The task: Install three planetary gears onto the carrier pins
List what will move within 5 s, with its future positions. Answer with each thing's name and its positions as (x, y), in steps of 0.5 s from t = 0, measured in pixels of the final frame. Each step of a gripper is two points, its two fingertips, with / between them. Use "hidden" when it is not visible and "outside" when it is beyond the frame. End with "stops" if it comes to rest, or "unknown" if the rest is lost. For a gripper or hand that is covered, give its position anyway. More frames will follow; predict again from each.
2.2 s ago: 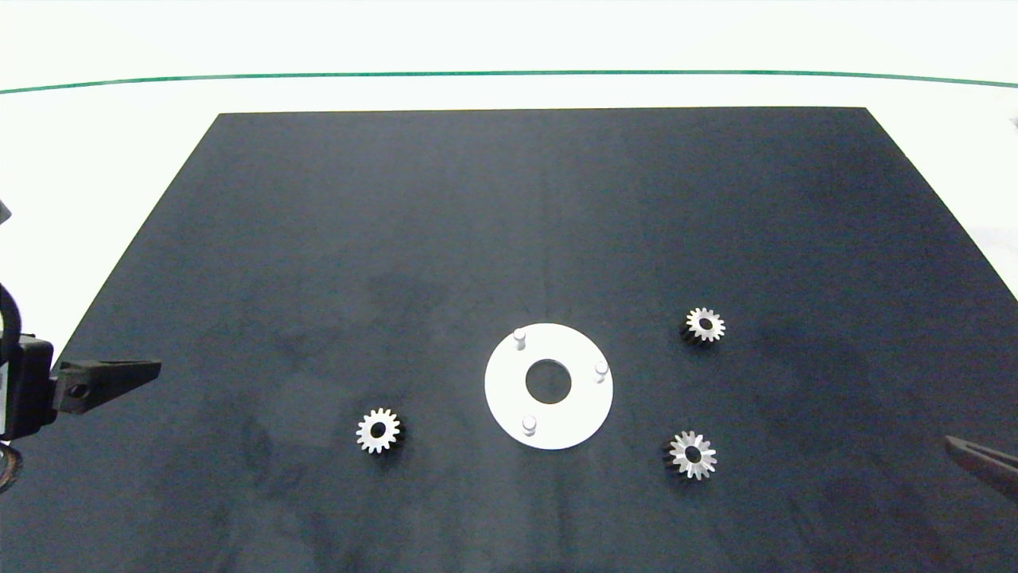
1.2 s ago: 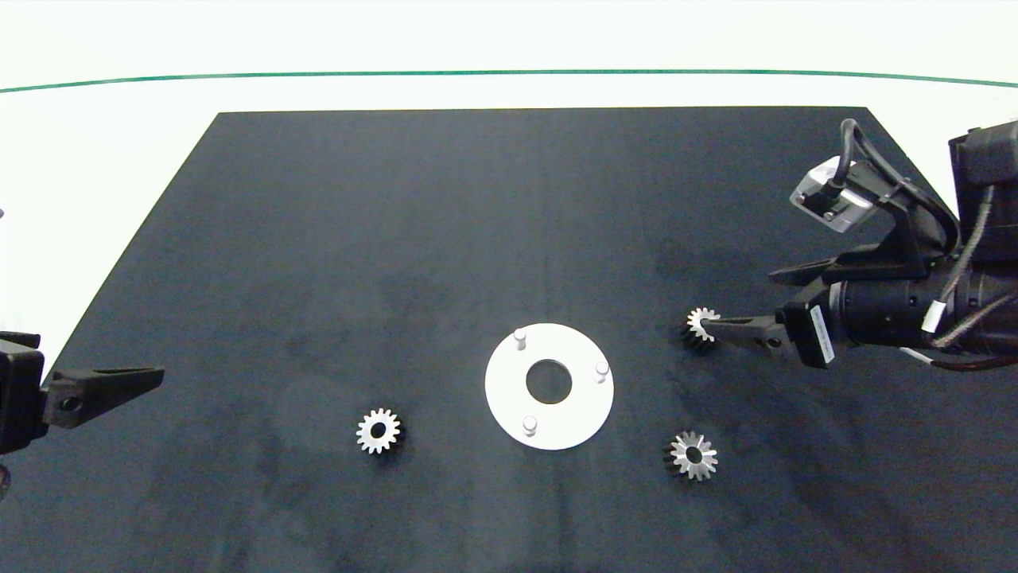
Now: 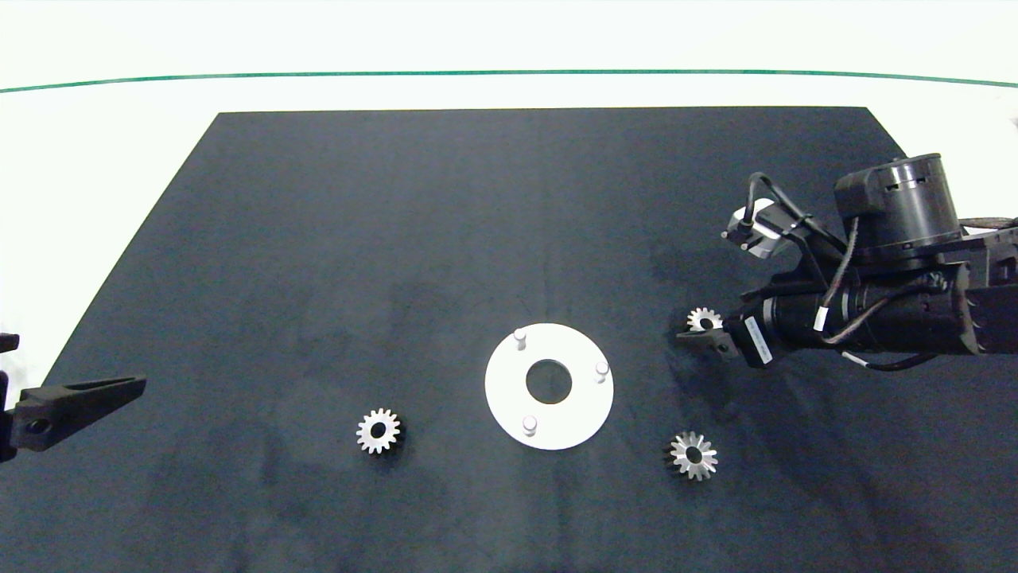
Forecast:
small silver gear: (703, 326) (703, 326) (703, 326) (703, 326) (703, 326) (702, 326) (685, 331) (636, 343) (604, 349) (606, 359) (604, 362)
robot's left gripper: (6, 343)/(136, 382) outside/(130, 385) outside/(120, 378) outside/(119, 379) outside/(113, 378) outside/(104, 377) stops
robot's right gripper: (687, 332)/(749, 293) (676, 333)/(735, 296) (685, 333)/(735, 301) (688, 329)/(729, 303) (692, 330)/(723, 310) (694, 331)/(716, 317) (684, 336)/(697, 326) (624, 349)/(638, 335) (598, 353)/(610, 339) (604, 361)/(617, 347) (600, 365)/(613, 350)

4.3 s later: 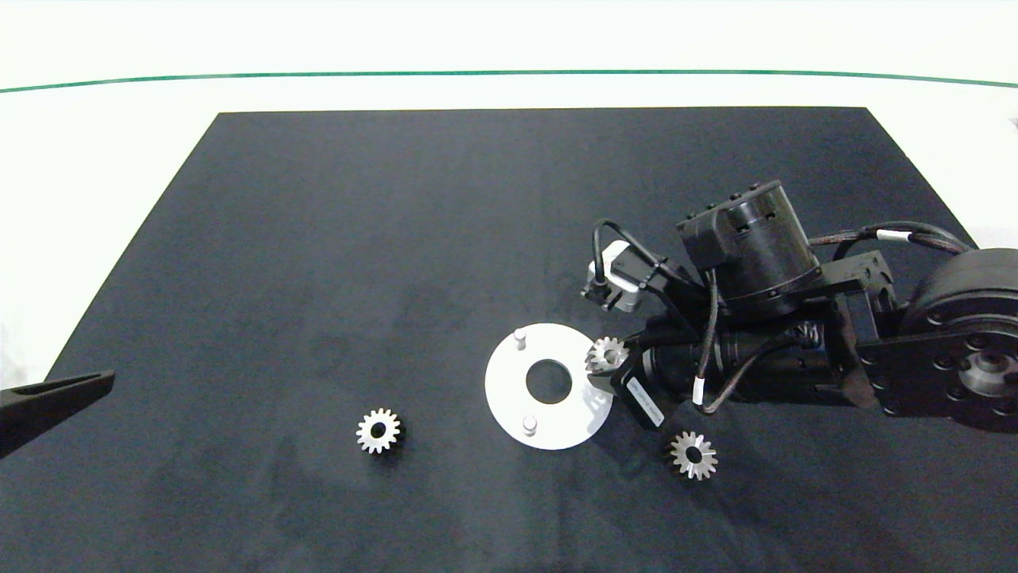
robot's left gripper: outside/(104, 378) outside/(103, 377) outside/(103, 378) outside/(98, 376) outside/(94, 376) outside/(93, 376) outside/(93, 376) outside/(76, 373) outside/(90, 377) stops
robot's right gripper: (603, 361)/(616, 347) (602, 363)/(615, 349) (598, 365)/(611, 351) (576, 393)/(632, 330) (580, 395)/(636, 331) (635, 444)/(691, 366) (660, 458)/(721, 378) (671, 470)/(735, 395) (668, 470)/(730, 400) (660, 475)/(722, 407) (657, 476)/(718, 410)

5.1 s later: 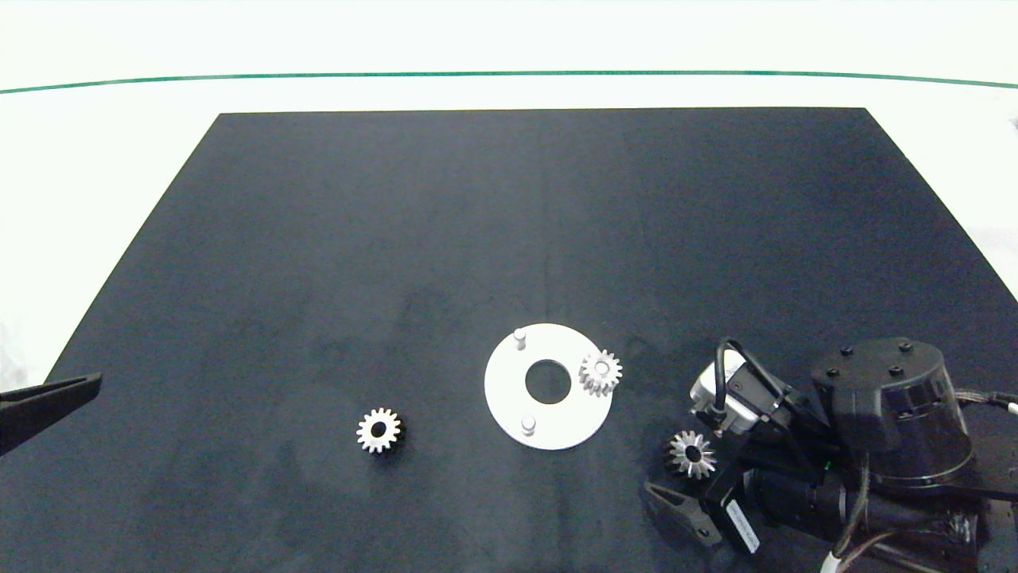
small silver gear: (690, 455) (690, 455) (690, 455) (690, 455) (691, 455) (694, 459) (687, 457) (635, 415) (571, 400) (530, 409) (533, 419)
robot's left gripper: outside/(90, 381) outside/(87, 381) outside/(82, 383) outside/(75, 375) outside/(69, 374) outside/(70, 377) outside/(70, 377) outside/(66, 374) outside/(61, 369) stops
robot's right gripper: (656, 477)/(717, 410) (657, 470)/(711, 414) (663, 466)/(707, 419) (670, 462)/(705, 425) (671, 452)/(697, 425) (682, 459)/(698, 442) (679, 451)/(686, 442) (648, 405)/(648, 405) (550, 383)/(550, 383) (525, 399)/(525, 399) (526, 405)/(526, 405)

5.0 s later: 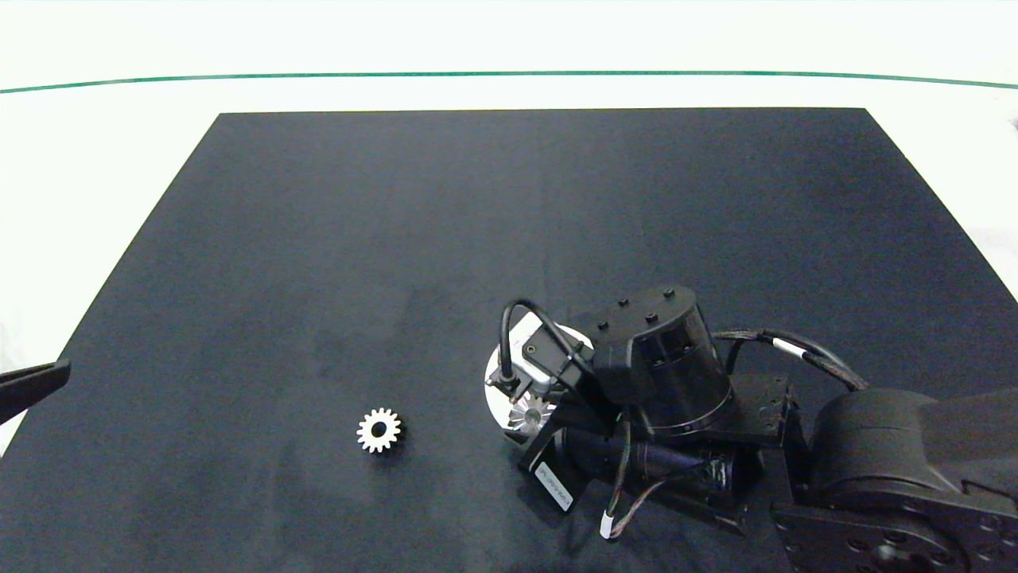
robot's left gripper: outside/(58, 368) outside/(57, 367) outside/(52, 367) outside/(57, 374) outside/(121, 454) (163, 358)/(260, 412) (297, 379)/(379, 419) (311, 412)/(389, 453) (330, 407)/(407, 450) (347, 409)/(422, 457) (356, 409)/(419, 449)
robot's right gripper: (526, 405)/(526, 405) (526, 411)/(526, 411) (498, 457)/(561, 382) (517, 437)/(584, 364) (646, 409)/(728, 325) (753, 396)/(839, 298) (797, 388)/(881, 284) (790, 394)/(874, 289) (789, 395)/(873, 289) (798, 390)/(881, 285) (800, 390)/(883, 284)

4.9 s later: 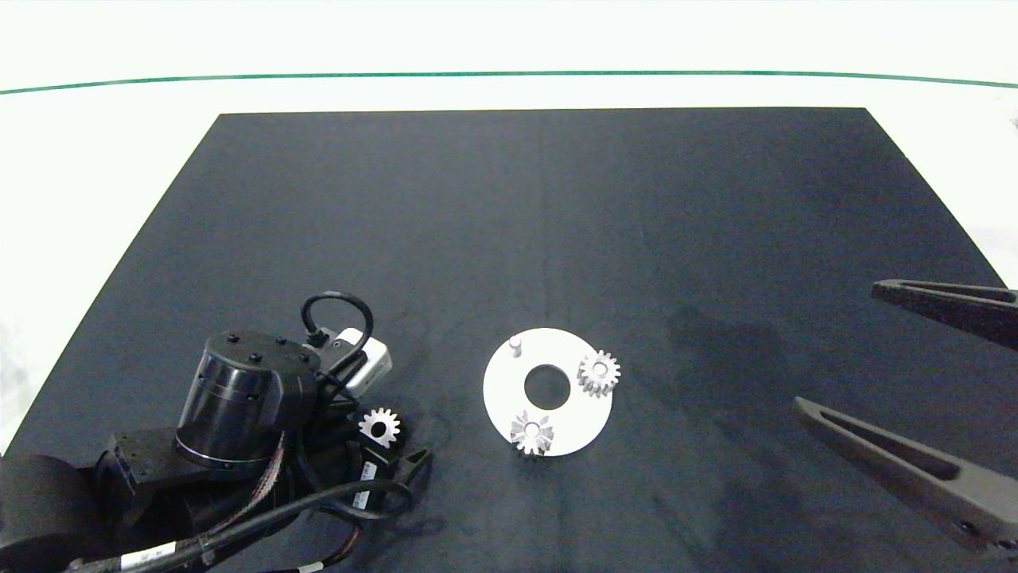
small silver gear: (380, 431) (380, 431) (380, 431) (382, 433) (383, 431) (409, 391) (463, 358) (514, 337) stops
robot's left gripper: (356, 409)/(420, 450) (360, 413)/(413, 449) (365, 413)/(406, 441) (373, 420)/(403, 442) (379, 422)/(397, 435) (399, 388)/(406, 395) (467, 339)/(467, 339) (528, 332)/(528, 332) (524, 325)/(524, 325) stops
robot's right gripper: (800, 390)/(883, 284) (799, 389)/(883, 284) (798, 385)/(883, 281) (799, 379)/(884, 279) (817, 369)/(902, 268) (838, 357)/(923, 257) (854, 357)/(941, 249) (862, 358)/(948, 249) (868, 356)/(954, 247) (875, 354)/(961, 244) (880, 350)/(966, 241)

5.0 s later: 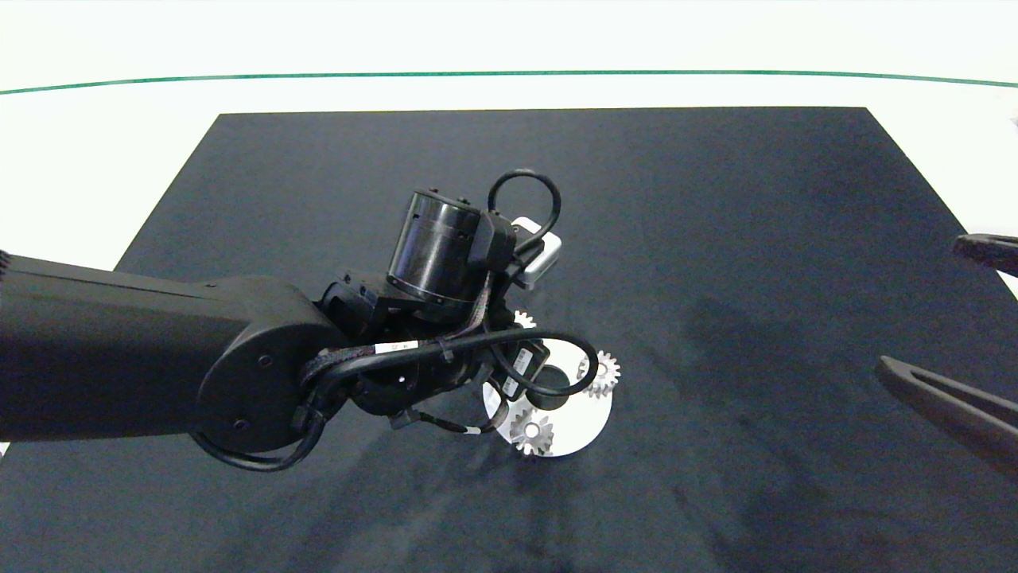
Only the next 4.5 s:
robot's left gripper: (519, 329)/(519, 329) (523, 333)/(523, 333) (520, 337)/(520, 337) (516, 334)/(516, 334) (483, 305)/(552, 360) (483, 304)/(552, 358) (327, 238)/(413, 276) outside/(54, 262) outside outside
robot's right gripper: (880, 350)/(966, 241) (883, 347)/(968, 238) (884, 347)/(969, 237) (884, 348)/(970, 238) (890, 347)/(974, 236) (896, 344)/(981, 234) (916, 302)/outside outside outside outside

